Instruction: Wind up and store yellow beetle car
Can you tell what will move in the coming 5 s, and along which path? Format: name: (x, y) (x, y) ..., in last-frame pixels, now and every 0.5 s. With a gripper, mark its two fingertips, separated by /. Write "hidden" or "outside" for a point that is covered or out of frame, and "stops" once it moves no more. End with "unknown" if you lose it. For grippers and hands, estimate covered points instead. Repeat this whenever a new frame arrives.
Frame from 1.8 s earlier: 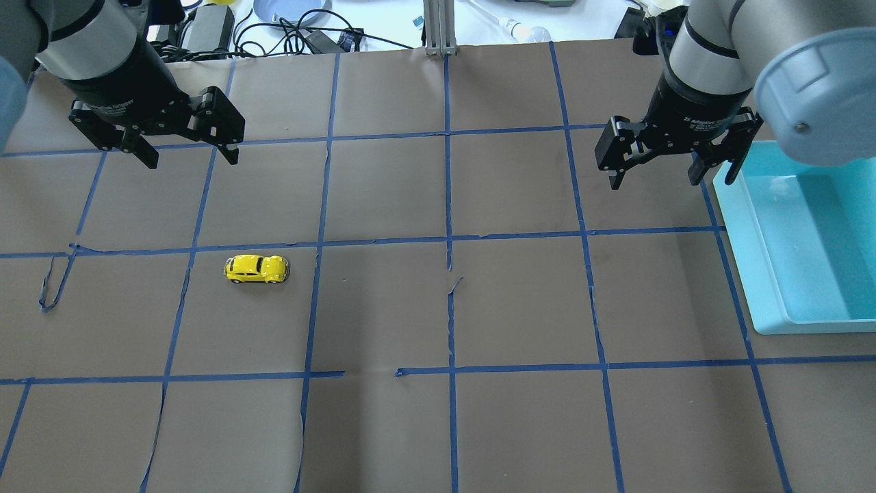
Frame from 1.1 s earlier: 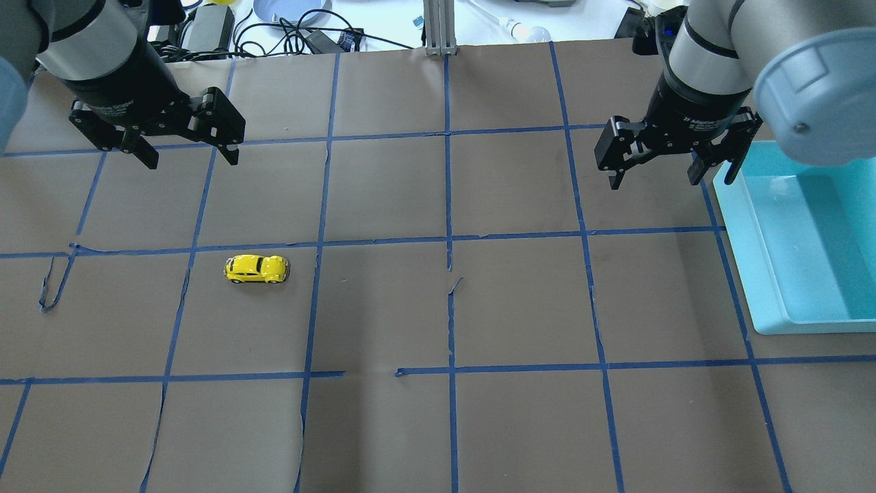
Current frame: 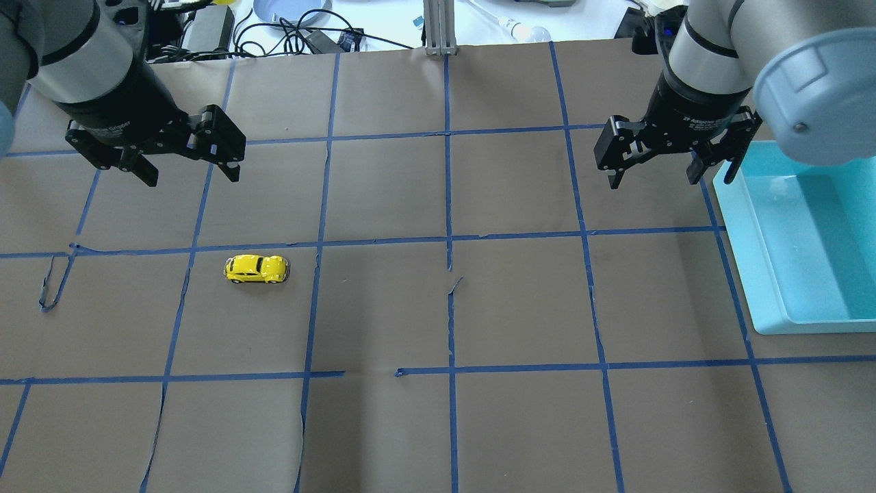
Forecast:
robot's left gripper: (159, 180)/(234, 175) (161, 190)/(235, 186) (166, 189)/(236, 192) (191, 198)/(247, 219) (204, 203)/(234, 241) (226, 226)/(233, 271) (232, 241)/(224, 286) (237, 237)/(230, 280) (240, 240)/(239, 282) (253, 247)/(251, 286) (253, 249)/(250, 287)
robot's right gripper: (616, 182)/(688, 178) (616, 181)/(688, 177) (616, 179)/(686, 176) (617, 179)/(686, 176) (616, 179)/(688, 176) (617, 180)/(689, 176) (616, 177)/(689, 173) (614, 165)/(686, 162) stops

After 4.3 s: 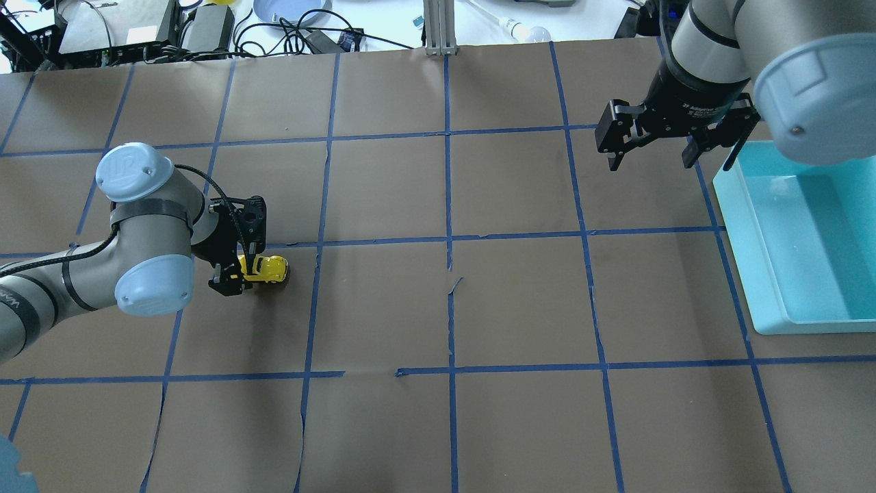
yellow beetle toy car: (257, 268) (257, 268) (257, 268) (257, 270) (245, 272) (223, 274) (198, 277) (183, 279) (181, 279) (219, 276) (335, 265)
robot's left gripper: (252, 247)/(250, 286) (252, 247)/(249, 286) (255, 252)/(252, 289) (256, 261)/(254, 283) (246, 262)/(244, 283) (224, 264)/(222, 285) (197, 268)/(194, 290) (183, 271)/(181, 292) (180, 271)/(178, 293) (177, 258)/(173, 299) (176, 256)/(173, 300)

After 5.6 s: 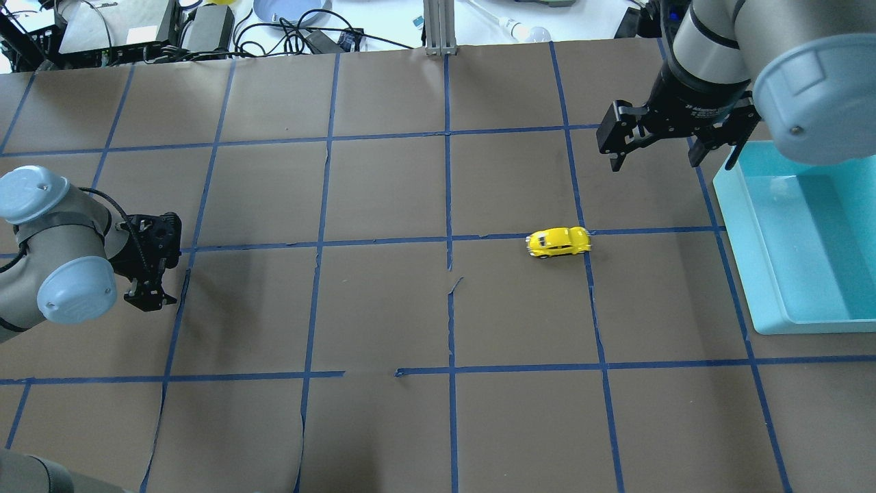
yellow beetle toy car: (558, 242) (672, 229) (691, 227) stops
robot's left gripper: (176, 256)/(173, 300) (174, 253)/(172, 297) (172, 216)/(177, 258) (195, 160)/(219, 198) (220, 152)/(272, 175) (210, 166)/(276, 173) (176, 163)/(249, 167) (175, 151)/(247, 153) stops
robot's right gripper: (617, 164)/(689, 160) (620, 164)/(692, 161) (630, 165)/(699, 163) (650, 150)/(707, 128) (657, 165)/(688, 124) (680, 195)/(689, 150) (685, 204)/(683, 159) (686, 210)/(683, 167) (693, 226)/(690, 184) (691, 235)/(689, 196) (688, 229)/(686, 207)

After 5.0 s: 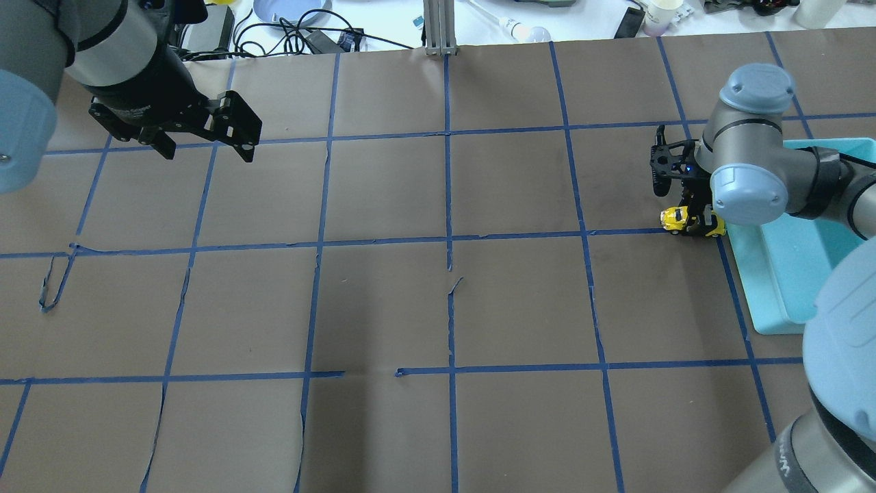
yellow beetle toy car: (693, 220) (679, 200) (682, 161) (753, 141) (784, 172) (811, 208) (808, 225) (791, 233) stops
robot's right gripper: (688, 229)/(686, 207) (665, 212)/(663, 190) (675, 171)/(672, 147) (787, 155)/(782, 131) (830, 193)/(823, 169) (823, 223)/(816, 201) (810, 231)/(804, 210) (799, 224)/(797, 183) (820, 167)/(860, 131) (798, 139)/(868, 133) (724, 138)/(797, 147)

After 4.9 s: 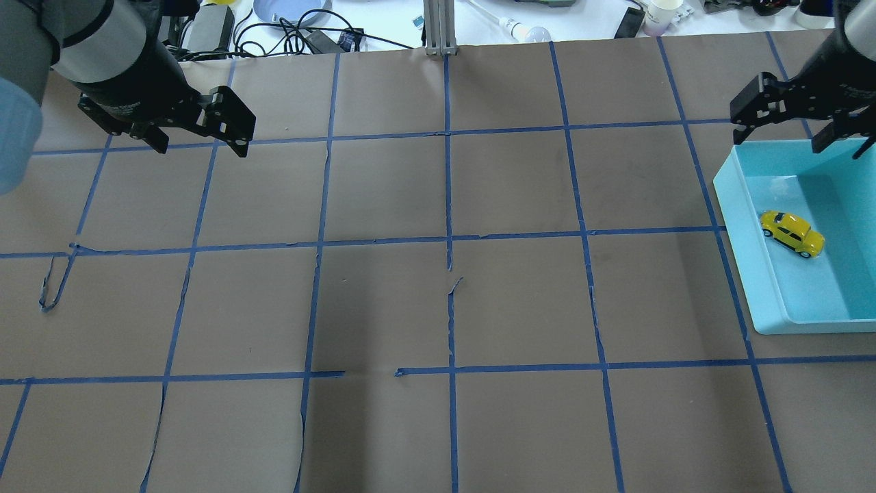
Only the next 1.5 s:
robot's right gripper: (740, 137)/(813, 145) (666, 144)/(738, 155) (647, 149)/(718, 161) (628, 149)/(701, 163)

